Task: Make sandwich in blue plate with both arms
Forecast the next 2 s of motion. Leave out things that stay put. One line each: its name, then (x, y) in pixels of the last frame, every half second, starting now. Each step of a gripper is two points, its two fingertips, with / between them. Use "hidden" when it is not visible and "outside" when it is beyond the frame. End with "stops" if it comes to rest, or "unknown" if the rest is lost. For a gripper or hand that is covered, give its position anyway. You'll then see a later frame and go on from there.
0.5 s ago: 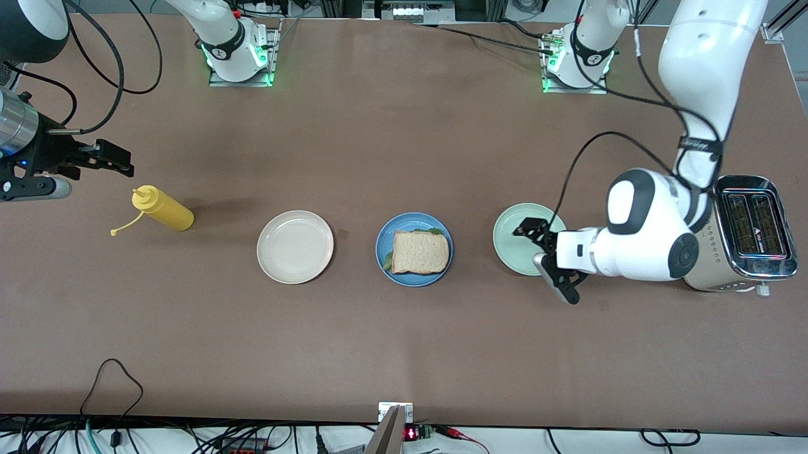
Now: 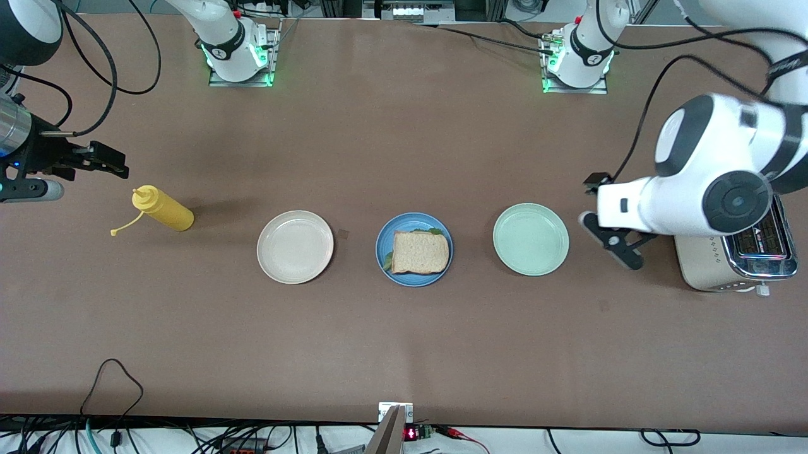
robot's left gripper: (592, 191)/(624, 220) (661, 188)/(712, 205) (667, 174)/(719, 180) (662, 167)/(714, 173) (661, 167)/(712, 173)

